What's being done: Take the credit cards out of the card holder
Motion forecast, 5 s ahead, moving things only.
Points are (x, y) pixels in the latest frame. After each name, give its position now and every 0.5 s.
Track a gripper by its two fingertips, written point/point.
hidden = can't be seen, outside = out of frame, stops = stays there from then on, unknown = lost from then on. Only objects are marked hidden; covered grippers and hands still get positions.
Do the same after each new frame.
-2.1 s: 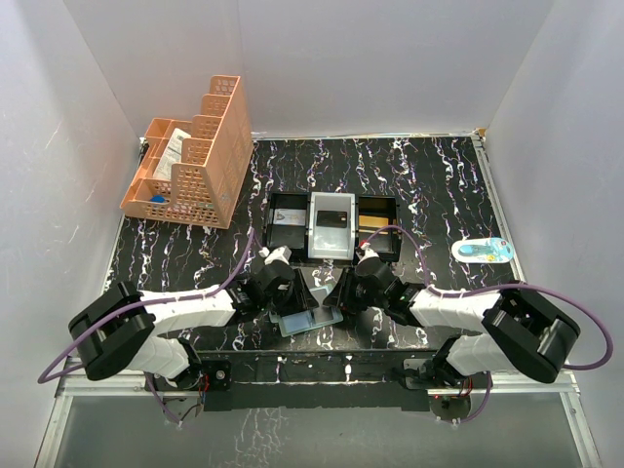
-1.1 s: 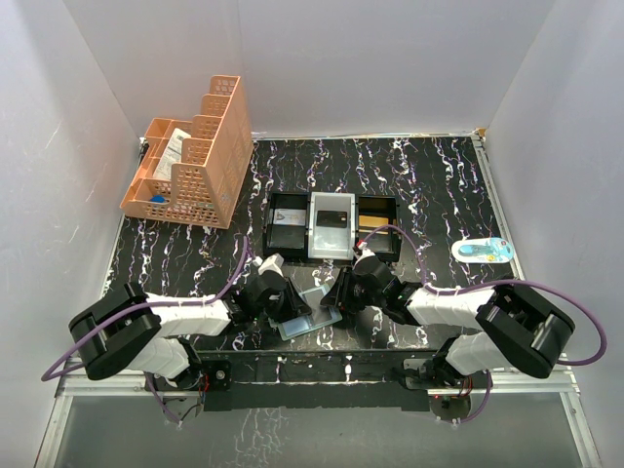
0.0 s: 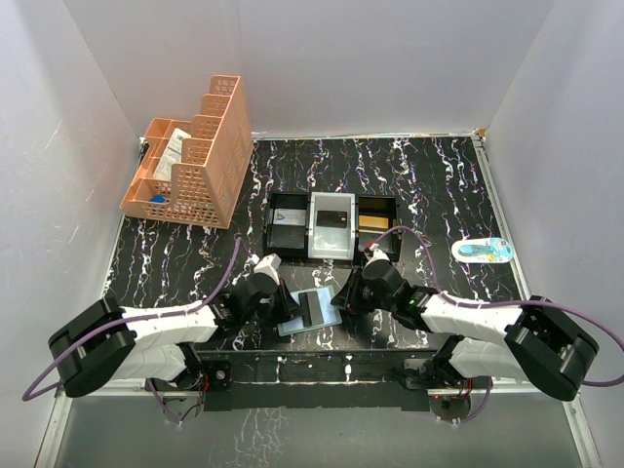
black credit card: (311, 308) (316, 306) (316, 306) (314, 306) (312, 307) (309, 306) (304, 305) (306, 305) (305, 305) (295, 299) (291, 288)
robot's left gripper: (302, 311)/(303, 310) (307, 308)/(308, 307) (302, 310)/(310, 309) (301, 310)/(311, 308) (303, 311)/(305, 310) (300, 310)/(301, 310) (294, 309)/(295, 309) (297, 309)/(299, 309) (301, 313)/(305, 312) (293, 306)/(294, 305) (290, 295)/(291, 295)
robot's right gripper: (332, 301)/(337, 302) (317, 298)/(326, 300) (317, 296)/(328, 298) (316, 297)/(323, 299) (319, 298)/(325, 300) (318, 298)/(324, 300) (317, 297)/(325, 299) (309, 302)/(316, 304) (308, 302)/(314, 303) (309, 298)/(318, 299) (311, 293)/(327, 293)

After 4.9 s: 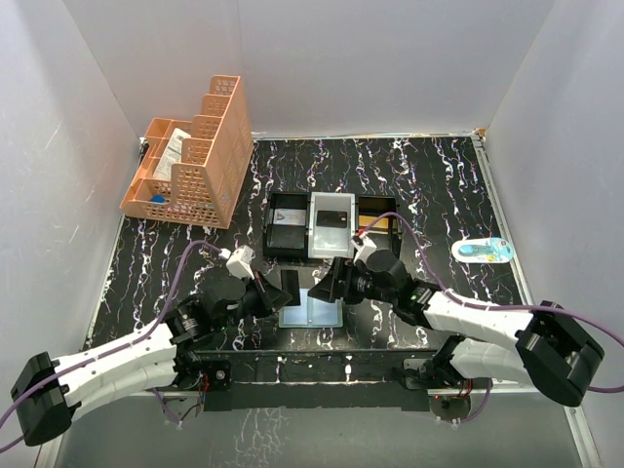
black credit card: (291, 288) (295, 287) (302, 289) (305, 291) (306, 291) (306, 290) (307, 289) (314, 283) (334, 270) (343, 245) hidden
robot's left gripper: (290, 295)/(291, 295) (289, 291)/(289, 291) (299, 298)/(300, 298) (302, 300)/(302, 300) (303, 298)/(303, 298) (304, 298)/(304, 298) (303, 297)/(303, 298) (297, 296)/(303, 298) (263, 272)/(288, 271) (199, 256)/(236, 250) (184, 256)/(221, 249)
robot's right gripper: (309, 292)/(326, 293) (312, 294)/(324, 292) (310, 296)/(316, 293) (309, 289)/(310, 289) (308, 289)/(308, 289) (308, 289)/(308, 289) (306, 289)/(306, 289) (312, 284)/(312, 284) (331, 274)/(332, 274) (337, 245)/(338, 245) (353, 223)/(354, 222)

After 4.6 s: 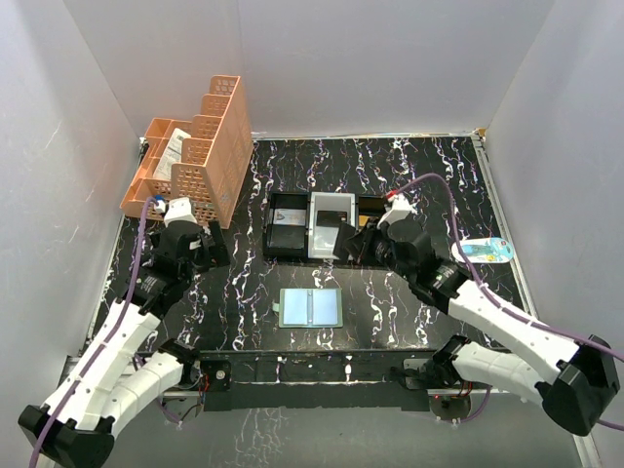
black credit card: (345, 241) hidden hidden hidden hidden hidden hidden hidden hidden hidden (328, 220)
robot's left gripper: (186, 255)/(223, 247) (184, 257)/(222, 249) (184, 258)/(222, 250) (185, 258)/(222, 251) (185, 258)/(223, 251) (185, 258)/(223, 251) (185, 258)/(223, 251) (186, 259)/(223, 252) (186, 259)/(224, 252) (190, 259)/(228, 254) (209, 256)/(244, 257)
robot's right gripper: (344, 242)/(346, 242) (349, 213)/(351, 213) (329, 217)/(330, 216) (330, 220)/(331, 218) (333, 216)/(334, 215) (332, 214)/(333, 212) (330, 219)/(336, 209) (327, 225)/(334, 211) (318, 217)/(330, 203) (327, 224)/(354, 220) (358, 244)/(385, 247)

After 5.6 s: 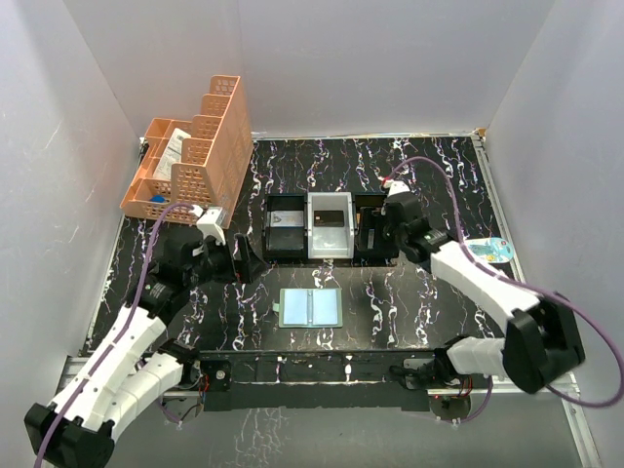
robot's left gripper: (239, 263)/(268, 265) (288, 302)/(311, 305) (280, 308)/(305, 306) (284, 306)/(296, 304) (286, 306)/(292, 305) (287, 306)/(292, 305) (285, 309)/(291, 308) (284, 311)/(293, 311) (282, 312)/(294, 311) (289, 307)/(302, 307) (295, 309)/(304, 309)
robot's right gripper: (357, 240)/(383, 239) (335, 293)/(348, 296) (330, 303)/(338, 306) (332, 304)/(339, 307) (328, 306)/(329, 307) (308, 304)/(309, 305) (312, 303)/(313, 304) (319, 304)/(323, 305) stops

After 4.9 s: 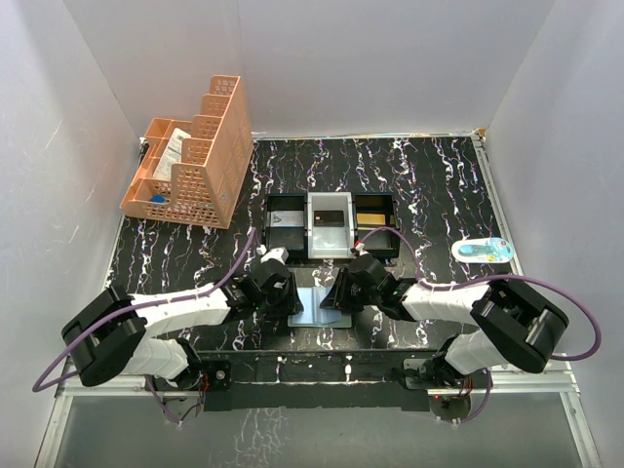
robot's left gripper: (292, 309)/(302, 309) (307, 310)/(312, 309) (291, 313)/(298, 312) (284, 307)/(292, 307) (291, 311)/(300, 311) (289, 313)/(297, 313) (282, 303)/(291, 302) (249, 279)/(284, 278) (215, 248)/(254, 251) (171, 242)/(209, 233) (140, 214)/(183, 200)
robot's right gripper: (321, 305)/(326, 307) (320, 305)/(324, 306) (327, 295)/(340, 298) (322, 292)/(333, 295) (299, 300)/(313, 302) (304, 286)/(317, 288) (309, 300)/(323, 301) (311, 266)/(336, 264) (328, 223)/(364, 207) (385, 207)/(424, 207) (421, 166)/(464, 164)

